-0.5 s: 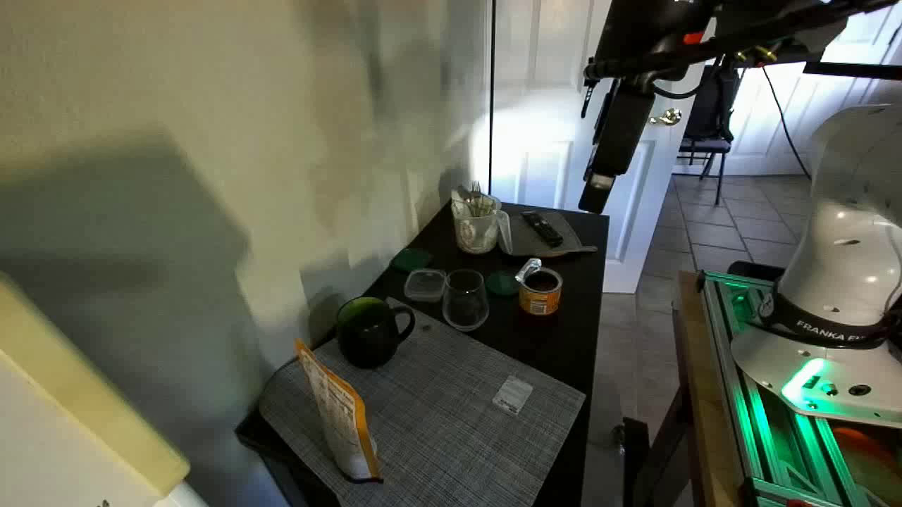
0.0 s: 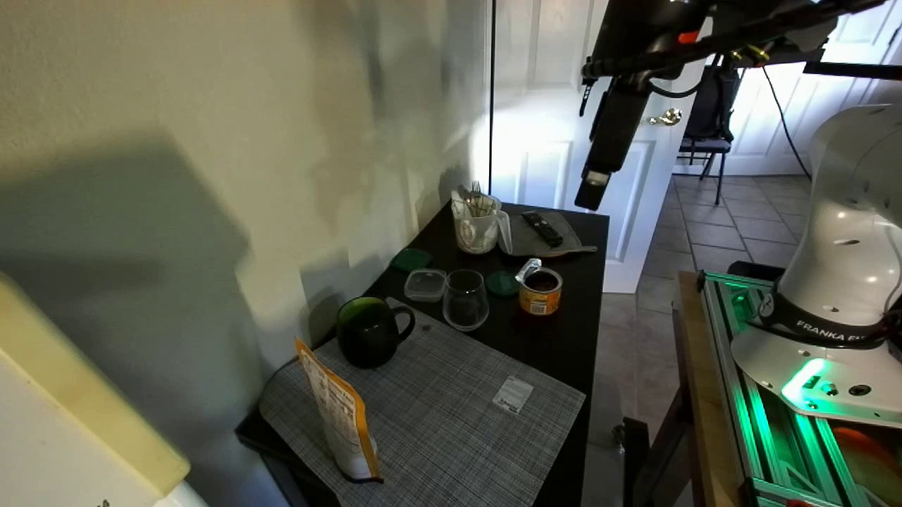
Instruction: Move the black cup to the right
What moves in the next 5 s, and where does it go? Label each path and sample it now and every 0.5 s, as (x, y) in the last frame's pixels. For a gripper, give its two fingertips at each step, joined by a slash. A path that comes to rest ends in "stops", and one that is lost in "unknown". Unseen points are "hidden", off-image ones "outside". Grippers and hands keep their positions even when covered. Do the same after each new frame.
gripper: (586, 180)/(581, 206) (558, 163)/(565, 178) (529, 177)/(539, 185) (524, 177)/(533, 185) (478, 187)/(489, 203) (414, 229)/(429, 250) (408, 234)/(422, 255) (393, 261)/(403, 285) (394, 293)/(405, 318) (396, 304)/(406, 329) (393, 310)/(398, 326)

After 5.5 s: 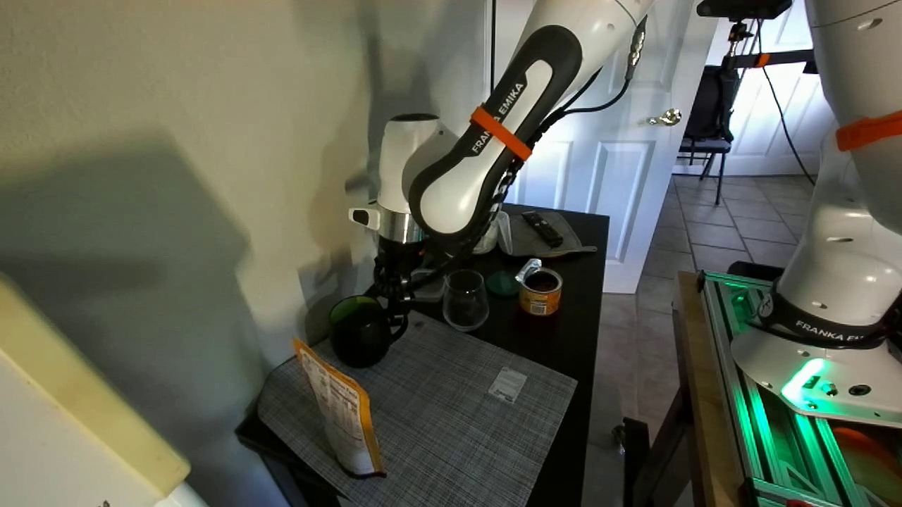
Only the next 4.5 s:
black mug with green interior: (364, 331) (367, 323) (397, 286) (441, 240) (482, 199) (505, 223) (510, 227) (543, 229) (550, 235) (545, 237)
gripper: (393, 316)/(396, 323) (396, 310)/(399, 318) (431, 278)/(433, 285) (475, 229)/(474, 236) (510, 206)/(507, 210) (534, 227)/(530, 229) (539, 231)/(534, 233) (571, 230)/(565, 232) (577, 242)/(570, 245) (565, 245)/(558, 248)

